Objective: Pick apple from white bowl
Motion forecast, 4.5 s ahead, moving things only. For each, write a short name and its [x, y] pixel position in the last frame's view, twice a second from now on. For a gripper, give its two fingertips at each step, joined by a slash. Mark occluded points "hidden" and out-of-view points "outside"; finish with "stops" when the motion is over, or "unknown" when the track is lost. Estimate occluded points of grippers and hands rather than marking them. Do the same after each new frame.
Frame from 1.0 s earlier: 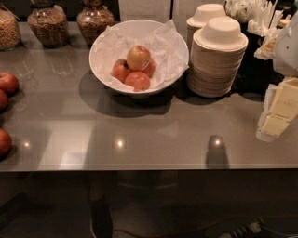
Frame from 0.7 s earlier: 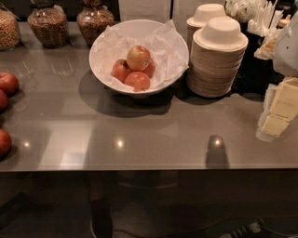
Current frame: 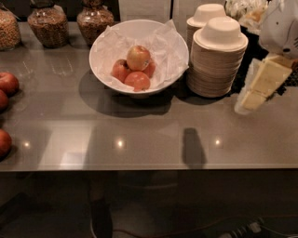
robot gripper: [241, 111]/[242, 22] [204, 78]/[216, 6] [174, 54]/[185, 0] [161, 54]/[166, 0] [151, 58]/[149, 2] [144, 64]/[138, 7] [139, 70]/[133, 18] [137, 75]/[131, 30] [133, 76]/[129, 47] [134, 72]/[130, 49]

